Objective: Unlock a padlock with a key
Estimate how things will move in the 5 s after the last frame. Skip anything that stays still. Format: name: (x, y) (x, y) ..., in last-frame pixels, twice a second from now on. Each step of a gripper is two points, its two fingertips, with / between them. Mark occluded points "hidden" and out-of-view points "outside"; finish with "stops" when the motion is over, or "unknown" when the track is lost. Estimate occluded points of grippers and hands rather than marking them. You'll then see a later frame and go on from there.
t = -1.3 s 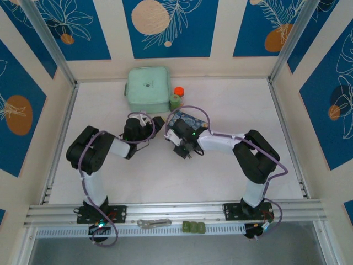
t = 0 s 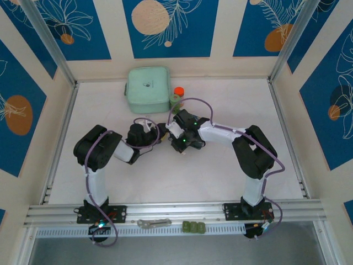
black padlock with keys: (181, 145) (177, 148) (214, 129) (219, 140) (222, 148) stops
left gripper: (168, 134)/(170, 136) (159, 119)/(162, 122) (157, 122)/(159, 124) (154, 125)/(155, 127) (151, 128)/(152, 130) (150, 127)/(151, 130) (149, 127)/(150, 129) (142, 127)/(146, 130) (113, 127)/(129, 131) (93, 133)/(123, 132) (96, 130)/(123, 129)
right gripper: (178, 144)/(182, 144) (174, 148)/(176, 144) (213, 128)/(213, 124) (217, 139)/(219, 136) (220, 149)/(224, 145) (219, 147)/(224, 143) (218, 144)/(223, 140) (221, 138)/(226, 135) (227, 126)/(239, 126) (222, 123)/(246, 125) (225, 122)/(251, 124)

